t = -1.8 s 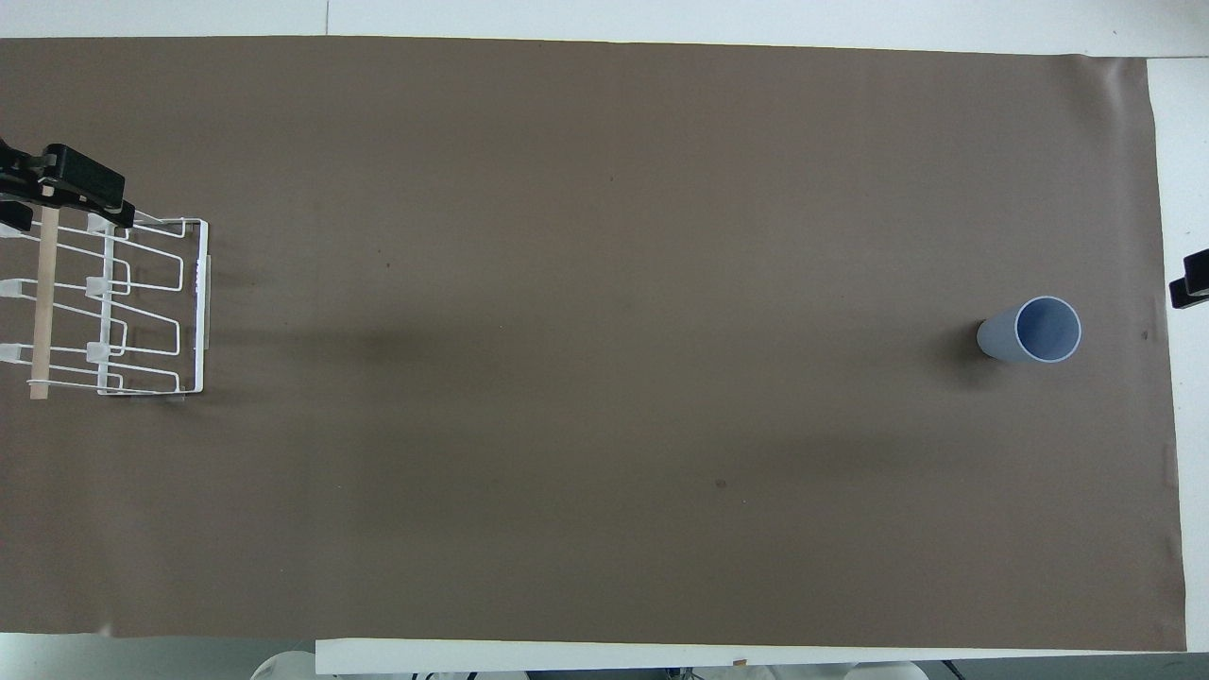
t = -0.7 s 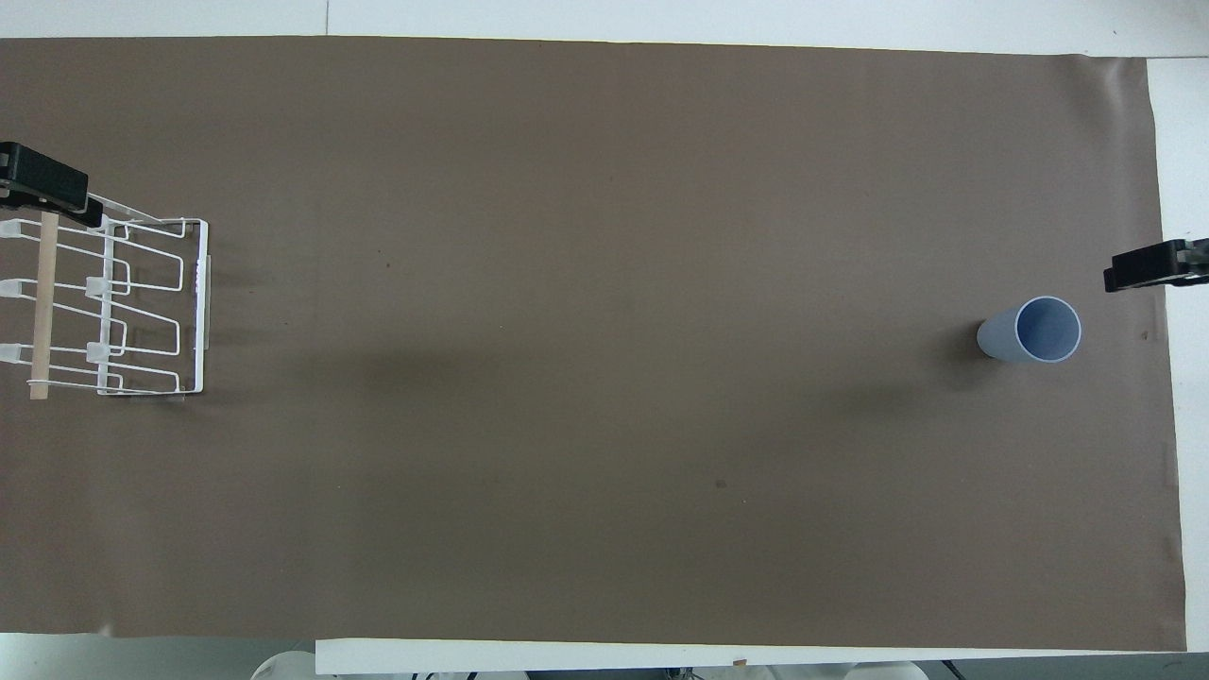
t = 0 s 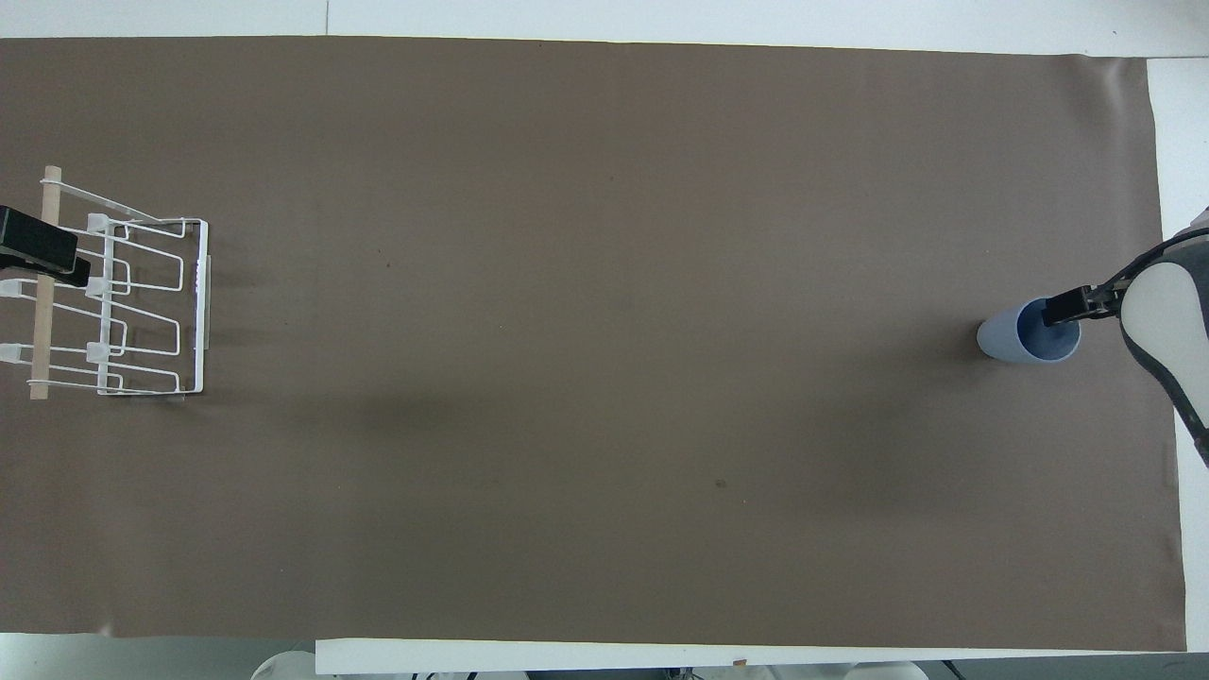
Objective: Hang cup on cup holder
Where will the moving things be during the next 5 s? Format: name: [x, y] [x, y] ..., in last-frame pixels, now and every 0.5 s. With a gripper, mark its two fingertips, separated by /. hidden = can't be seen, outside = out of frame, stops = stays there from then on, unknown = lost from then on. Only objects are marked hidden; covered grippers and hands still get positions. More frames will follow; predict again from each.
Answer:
light blue cup: [1030, 331] [1030, 331] [1031, 329] [1009, 302] [865, 283] [708, 270] [628, 277] [547, 305] stops
robot's left gripper: [75, 274]/outside [62, 287]/outside [63, 288]/outside [67, 291]/outside [74, 320]/outside [218, 284]/[133, 354] [349, 229]/[327, 344] [452, 248]/[457, 373] [468, 254]/[474, 376] [493, 251]/[504, 364] [532, 261]/[544, 365]
robot's right gripper: [1112, 309]/[1045, 318] [1080, 321]/[1032, 330] [1055, 326]/[1052, 327] [1053, 297]/[1050, 297] [878, 296]/[875, 296] [737, 284]/[735, 283] [659, 304]/[657, 302] [573, 333]/[570, 331] stops

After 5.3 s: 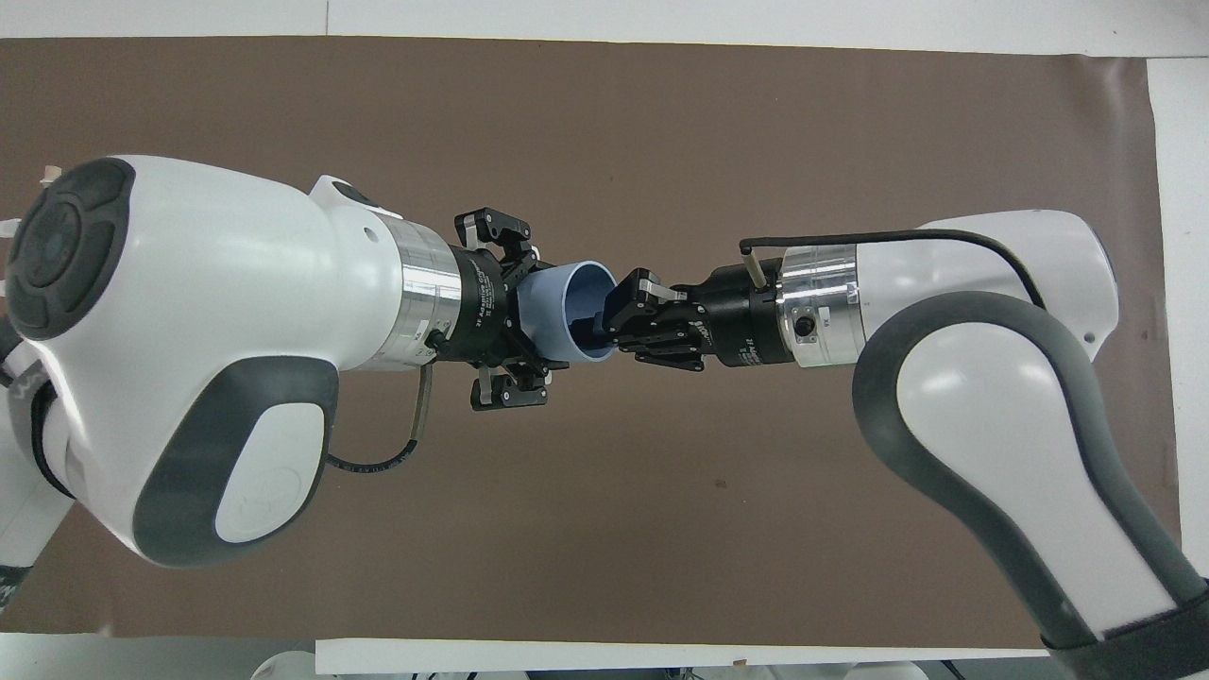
light blue cup: [544, 312] [550, 312] [526, 310] [395, 285] [180, 220] [92, 175] [56, 171] [69, 180] [75, 200] [130, 240] hidden
robot's left gripper: [547, 274]/[556, 359] [551, 275]/[558, 357] [562, 277]/[568, 359] [392, 243]/[384, 319] [217, 187]/[182, 251] [97, 157]/[48, 216] [56, 147]/[13, 204] [77, 158]/[41, 215] [58, 165]/[25, 223] [94, 160]/[56, 230] [37, 134]/outside
robot's right gripper: [578, 336]/[575, 334] [581, 336]/[577, 332] [747, 307]/[695, 276] [1037, 290]/[958, 267] outside/[1139, 261] outside/[1163, 315] outside/[1124, 312] [1206, 304]/[1100, 312] outside/[1107, 324] stops

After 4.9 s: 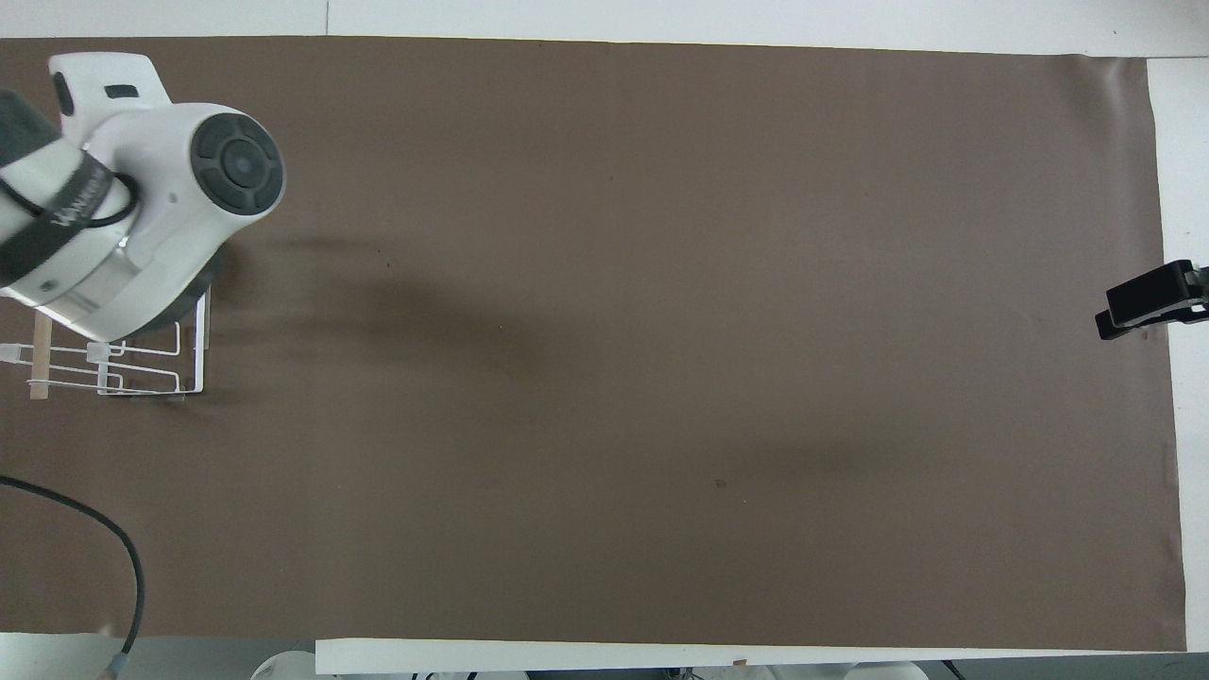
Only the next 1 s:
robot's left gripper: [69, 136]/[18, 210] [32, 157]/outside [125, 239]/[23, 257]

